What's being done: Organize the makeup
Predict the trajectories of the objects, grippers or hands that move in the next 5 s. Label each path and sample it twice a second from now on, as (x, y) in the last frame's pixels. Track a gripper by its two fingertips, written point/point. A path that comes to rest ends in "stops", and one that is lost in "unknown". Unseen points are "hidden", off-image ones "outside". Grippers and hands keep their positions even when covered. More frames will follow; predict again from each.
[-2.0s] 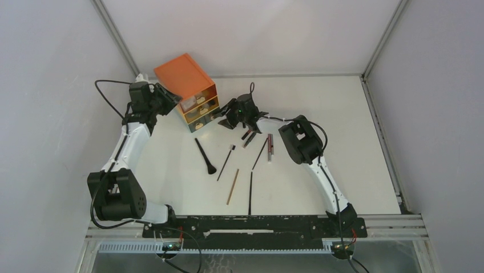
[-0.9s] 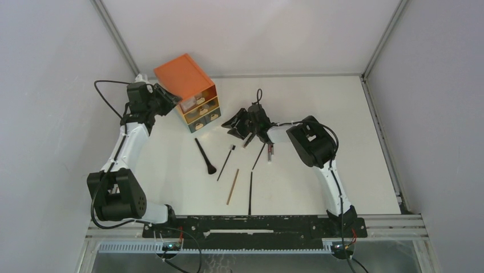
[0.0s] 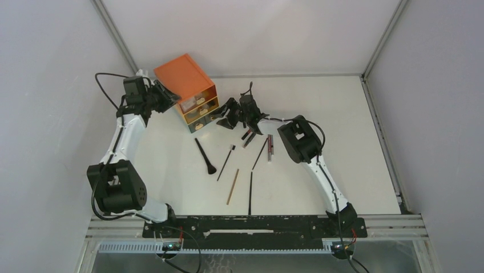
clear drawer with gold knob: (206, 106) (206, 106) (209, 112) (210, 113) (210, 115) (210, 115) (210, 115) (210, 115) (213, 120) (216, 126) (218, 129)
robot's left gripper: (175, 102)/(179, 98) (174, 102)/(178, 98) (174, 102)/(178, 98) (174, 102)/(178, 98) (167, 103)/(180, 98) (214, 118)/(228, 120) (217, 116)/(231, 120) (217, 120)/(229, 124) (222, 126)/(232, 131) (225, 133)/(236, 137) (231, 139)/(242, 142)
robot's right gripper: (213, 114)/(218, 121) (212, 115)/(215, 119) (219, 122)/(221, 126) (229, 132)/(232, 136) (234, 121)/(240, 125) (288, 130)/(299, 136) (298, 131)/(310, 138) (298, 133)/(310, 140) stops

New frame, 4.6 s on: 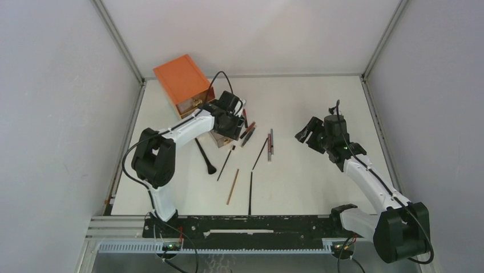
large black powder brush: (206, 157) (206, 157) (206, 157) (206, 157) (206, 157) (206, 157) (205, 157) (205, 158) (205, 158) (204, 158) (212, 147)
robot's left gripper: (227, 135)/(238, 139) (231, 139)/(242, 143) (231, 122)/(243, 127) (201, 135)/(212, 134) (195, 154)/(208, 150) (202, 157)/(208, 155) (199, 142)/(201, 141) (196, 147)/(207, 142) (201, 157)/(210, 153) (203, 157)/(204, 157) (210, 145)/(210, 145)
robot's right gripper: (297, 135)/(309, 142) (297, 135)/(309, 142) (282, 144)/(293, 149) (273, 142)/(281, 144) (276, 143)/(284, 145) (276, 143)/(285, 145) stops

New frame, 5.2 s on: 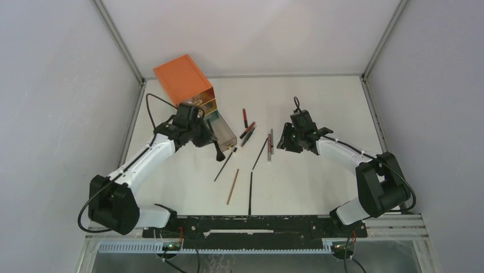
large black powder brush: (215, 143) (220, 130) (221, 126) (221, 131) (219, 129) (216, 124) stops
robot's left gripper: (215, 139)/(216, 139) (219, 127)/(220, 126) (221, 123)/(222, 122) (219, 130)/(221, 128) (214, 130)/(220, 125) (223, 125)/(225, 124) (221, 134)/(221, 134) (219, 128)/(223, 126) (234, 121)/(238, 121) (225, 138)/(231, 138) (224, 144)/(230, 145)

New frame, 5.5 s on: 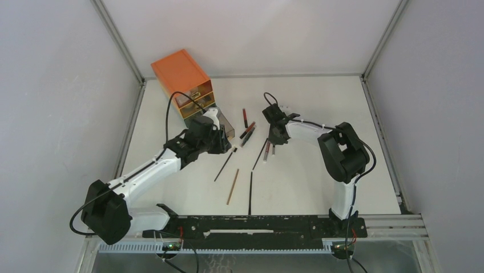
slim gray makeup pencil: (274, 142) (261, 129) (228, 111) (223, 118) (224, 124) (224, 124) (224, 124) hidden hidden (224, 124) (224, 124)
robot's left gripper: (224, 145)/(230, 145) (209, 133)/(215, 133) (182, 128)/(188, 126) (180, 131)/(187, 128) (211, 149)/(221, 151) (221, 165)/(228, 167) (226, 163)/(226, 163) (230, 147)/(230, 147) (228, 157)/(236, 159) (232, 163)/(232, 163) (228, 158)/(228, 158)
robot's right gripper: (275, 143)/(275, 143) (271, 137)/(271, 137) (228, 113)/(228, 113) (217, 118)/(223, 117) (264, 128)/(272, 128) (278, 133)/(287, 134) (280, 135)/(289, 136) stops

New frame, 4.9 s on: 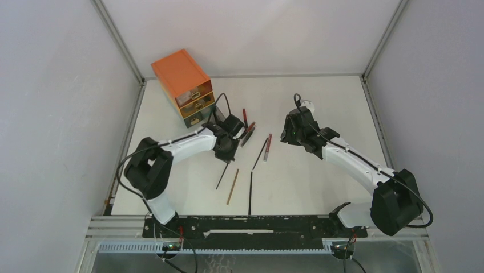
thin black eyebrow comb brush: (225, 170) (223, 149) (219, 127) (223, 124) (225, 126) (229, 124) (230, 124) (227, 121) (221, 117) stops
robot's left gripper: (229, 161)/(229, 161) (225, 137)/(225, 137) (215, 119)/(215, 119) (220, 114)/(220, 114) (218, 119)/(218, 119) (226, 116)/(226, 116) (227, 117)/(227, 117) (209, 117)/(221, 104) (162, 108)/(180, 95) (161, 116)/(179, 103) (194, 130)/(216, 130)
robot's right gripper: (282, 136)/(291, 137) (282, 136)/(291, 138) (285, 138)/(294, 140) (287, 140)/(296, 141) (281, 139)/(291, 141) (241, 144)/(251, 146) (232, 139)/(234, 140) (228, 133)/(228, 133) (220, 129)/(220, 129) (213, 121)/(221, 128) (257, 125)/(268, 132)

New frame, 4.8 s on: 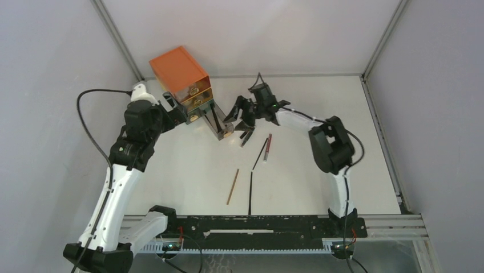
thin tan makeup pencil: (233, 186) (233, 186) (233, 186) (229, 173) (224, 157) (219, 141) (215, 127) (221, 121) (221, 118) (222, 120) (223, 122)
robot's left gripper: (166, 117)/(186, 108) (219, 157)/(238, 162) (232, 179)/(239, 181) (233, 178)/(233, 178) (225, 145)/(225, 145) (212, 129)/(212, 129) (214, 121)/(214, 121) (221, 115)/(221, 115) (221, 113)/(221, 113) (223, 111)/(223, 111) (225, 116)/(225, 116)
robot's right gripper: (225, 121)/(236, 128) (276, 141)/(288, 148) (277, 138)/(289, 146) (277, 137)/(289, 145) (278, 135)/(290, 143) (279, 135)/(291, 142) (279, 135)/(291, 142) (281, 136)/(293, 143) (277, 138)/(289, 144) (234, 139)/(243, 139) (226, 132)/(227, 132)

